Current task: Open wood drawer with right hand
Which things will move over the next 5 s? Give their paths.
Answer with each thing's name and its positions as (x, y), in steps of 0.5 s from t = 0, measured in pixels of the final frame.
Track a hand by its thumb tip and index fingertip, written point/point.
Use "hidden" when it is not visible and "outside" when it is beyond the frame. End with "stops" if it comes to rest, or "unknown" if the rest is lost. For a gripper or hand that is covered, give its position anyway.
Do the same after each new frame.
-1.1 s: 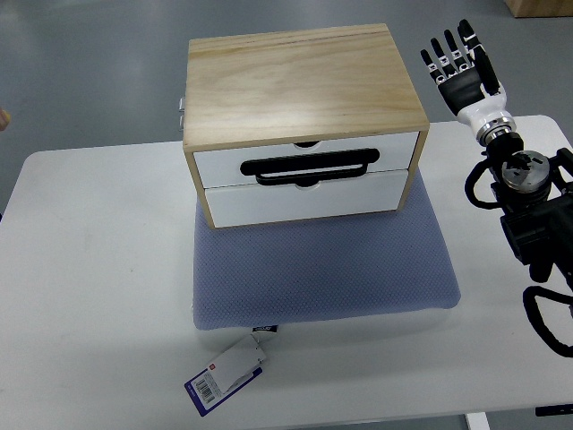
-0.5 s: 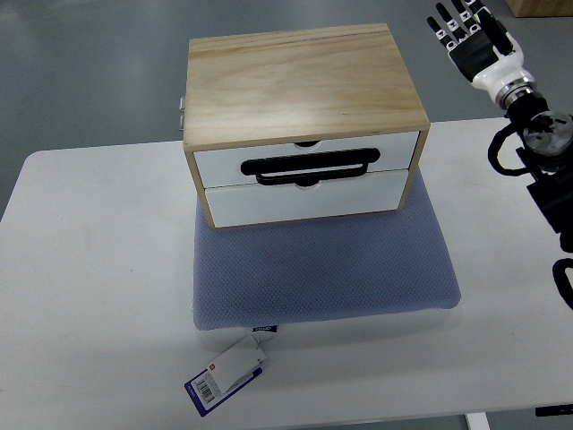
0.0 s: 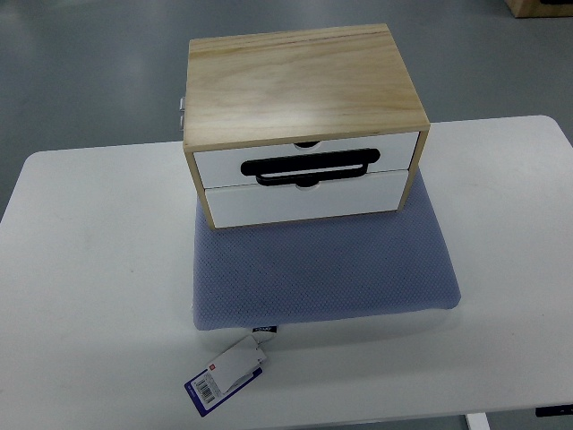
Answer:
white-front wooden drawer with black handle: (307, 160) (307, 160) (307, 160) (307, 160) (307, 160) (307, 162) (309, 168) (311, 177) (314, 186) (315, 190) (316, 191)
five-fingered robot hand: outside (288, 120)/(280, 53) (260, 189)/(249, 132) (277, 211)/(271, 165) (306, 217)/(302, 162) (318, 223)/(313, 170) (327, 234)/(319, 186) (336, 249)/(325, 203) (349, 265)/(333, 220) (352, 239)/(335, 194) (345, 184)/(334, 140)

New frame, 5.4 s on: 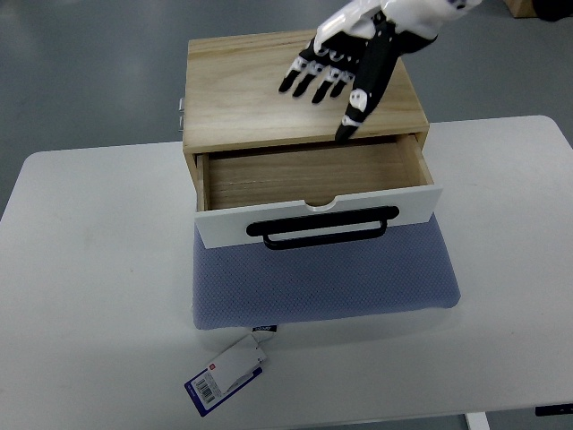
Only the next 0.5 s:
robot's right hand: (311, 121) outside

